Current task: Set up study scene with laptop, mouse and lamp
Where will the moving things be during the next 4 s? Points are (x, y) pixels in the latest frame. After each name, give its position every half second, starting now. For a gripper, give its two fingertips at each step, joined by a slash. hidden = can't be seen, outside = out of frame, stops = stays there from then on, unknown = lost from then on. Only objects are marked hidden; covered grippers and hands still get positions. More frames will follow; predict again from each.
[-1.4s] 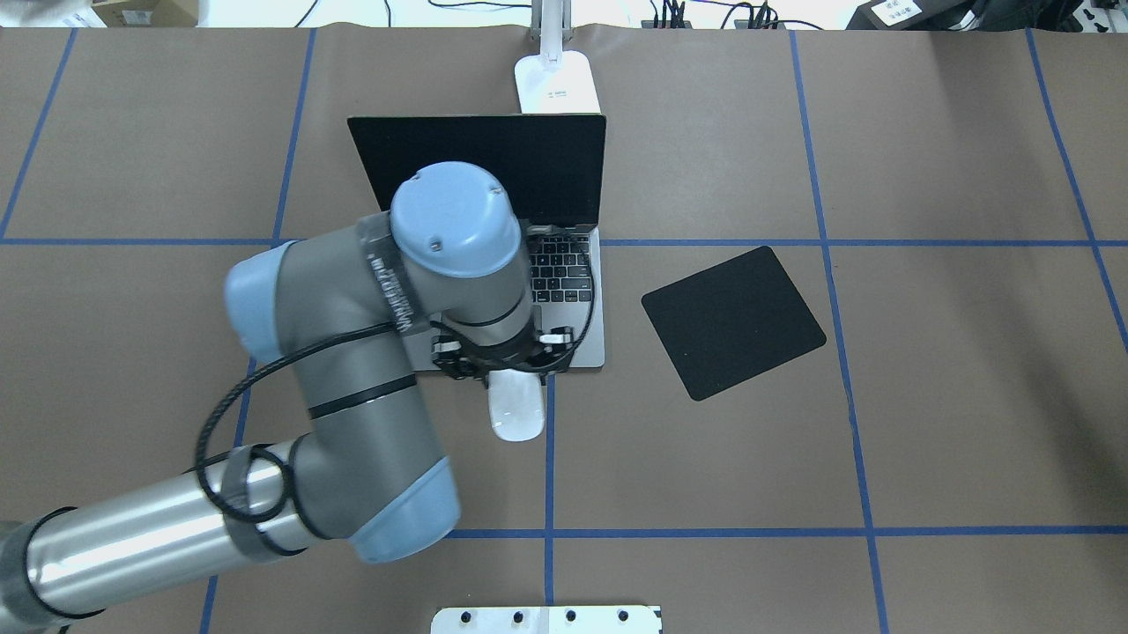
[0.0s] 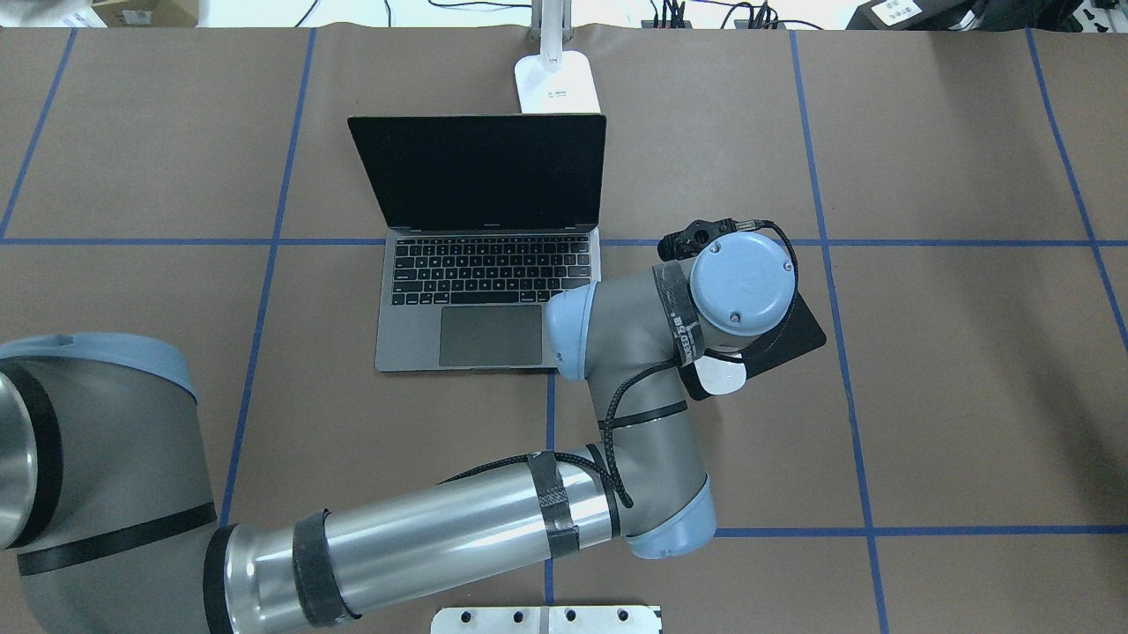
robot's left gripper: (687, 345)/(729, 334) (690, 333)/(734, 322) (675, 330)/(742, 316) (563, 335)/(641, 327) (370, 312)/(456, 313) (190, 264)/(278, 278) (21, 189)/(109, 214) outside outside
robot's right gripper: outside outside outside outside outside outside (1126, 187)/outside stops

